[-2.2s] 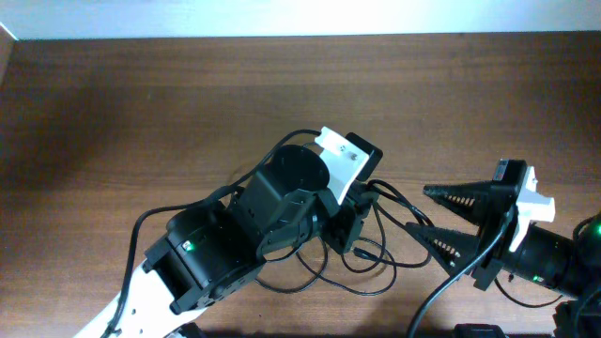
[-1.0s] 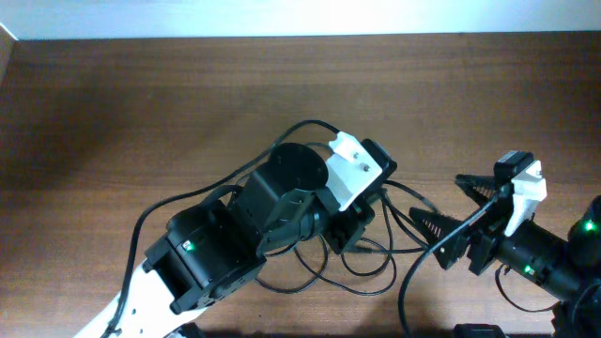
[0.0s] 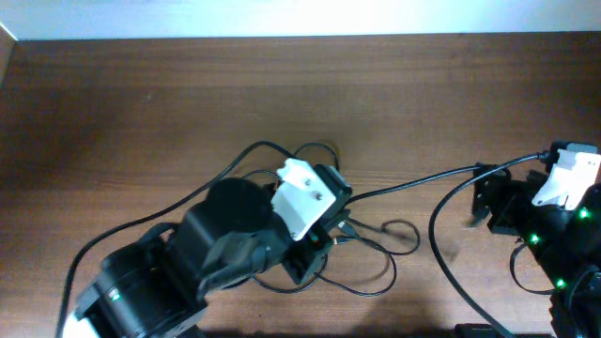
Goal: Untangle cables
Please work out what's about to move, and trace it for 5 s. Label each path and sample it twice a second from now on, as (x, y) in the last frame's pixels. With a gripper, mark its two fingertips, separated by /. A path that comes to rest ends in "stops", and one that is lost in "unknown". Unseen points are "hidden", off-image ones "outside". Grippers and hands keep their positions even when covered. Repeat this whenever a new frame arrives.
black coiled cable: (404, 211) (405, 222) (373, 183) (401, 189) (376, 155) (391, 175) (393, 172) (382, 187) (378, 193) stops
robot's left gripper: (345, 210)/(345, 210) (365, 191)/(365, 191) (321, 172)/(321, 172) (361, 177)/(361, 177) (335, 149)/(335, 149) (354, 177)/(354, 177) (358, 162)/(358, 162) (360, 147)/(365, 144) (322, 180)/(371, 159) (261, 202)/(315, 218) (259, 204)/(313, 221)
robot's right gripper: (478, 166)/(523, 172) (448, 183)/(496, 185) (432, 191)/(476, 184) (446, 196)/(497, 192) (441, 193)/(489, 183) (423, 171)/(459, 163) (424, 190)/(436, 187) (423, 195)/(433, 193) (415, 200)/(439, 194) (411, 204)/(452, 198) (405, 202)/(444, 204)

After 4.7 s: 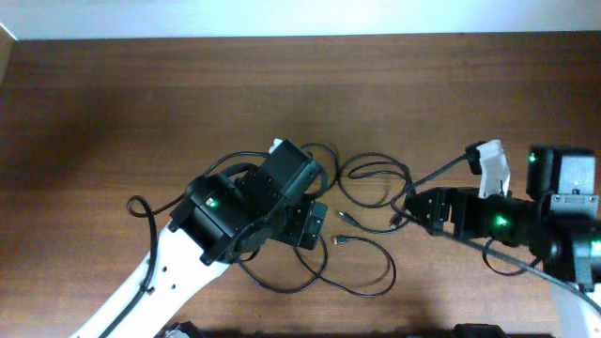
robot's left gripper: (259, 203)/(313, 221) (259, 204)/(313, 221) (259, 204)/(313, 221) (259, 204)/(313, 221) (223, 205)/(280, 216) (188, 227)/(237, 227) (184, 190)/(237, 202) (171, 204)/(221, 203) (175, 203)/(225, 205) stops
robot's right gripper: (408, 202)/(448, 200) (405, 203)/(444, 205) (405, 203)/(444, 205) (405, 203)/(444, 205) (405, 203)/(444, 205) (405, 203)/(444, 205) (405, 203)/(444, 205) (405, 203)/(444, 205) (406, 203)/(444, 205) (405, 203)/(444, 205) (416, 202)/(460, 205)

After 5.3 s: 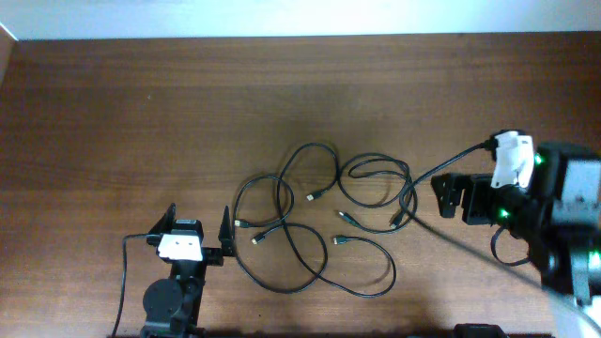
robot's right gripper: (434, 180)/(485, 180) (436, 166)/(485, 158) (441, 193)/(487, 192) (441, 201)/(487, 204) (436, 204)/(487, 201) stops

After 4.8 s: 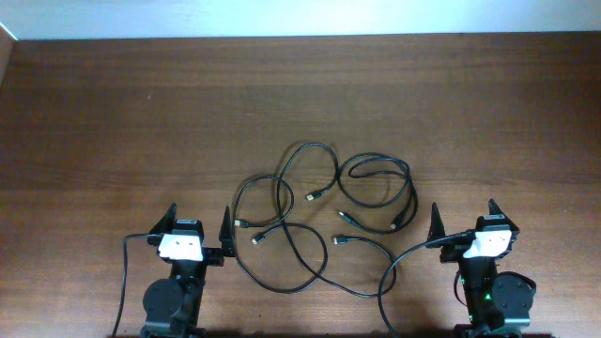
black coiled cable: (377, 192) (377, 192) (377, 192) (377, 192) (377, 192) (377, 192) (399, 170) (475, 150) (584, 183) (584, 199) (584, 199)
robot's right gripper: (435, 204)/(487, 201) (435, 204)/(487, 201) (436, 204)/(487, 201) (446, 198)/(501, 196) (402, 158)/(442, 154) (384, 171)/(408, 158) (388, 171)/(388, 171) (547, 42)/(547, 42) outside outside (487, 100)/(531, 109)

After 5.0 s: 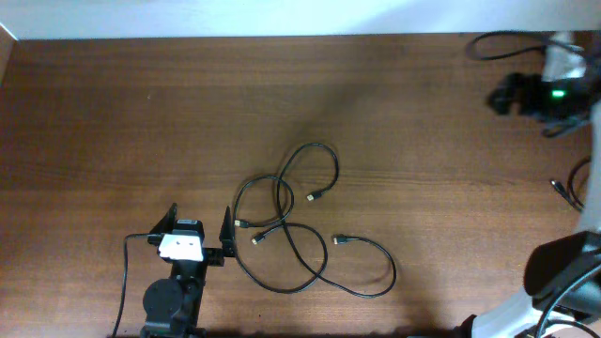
long black cable: (331, 222) (331, 222) (331, 222) (331, 222) (329, 207) (474, 73) (586, 111) (557, 127) stops
robot's right gripper: (487, 100)/(531, 109) (361, 185)/(398, 165) (332, 283)/(361, 255) (340, 314)/(361, 296) (335, 261)/(335, 261) (496, 49)/(496, 49) outside (587, 100)/outside (494, 90)/(523, 105) (363, 154)/(395, 152) (349, 177)/(379, 170)

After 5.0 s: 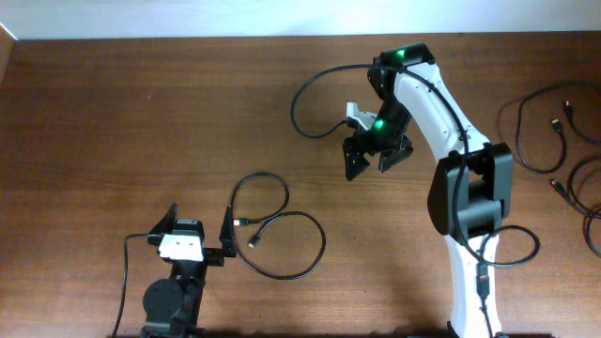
black double-looped cable: (275, 225) (275, 225) (275, 225) (275, 225) (275, 225) (275, 225) (275, 224) (276, 217) (326, 176) (342, 169) (342, 169)
robot's right gripper: (349, 177)/(379, 170) (344, 209)/(375, 202) (310, 239)/(334, 225) (310, 232)/(338, 220) (311, 234)/(332, 223) (310, 230)/(330, 224) (314, 229)/(327, 226) (322, 225)/(322, 225) (389, 184)/(389, 184) (368, 147)/(402, 152) (335, 130)/(367, 149)

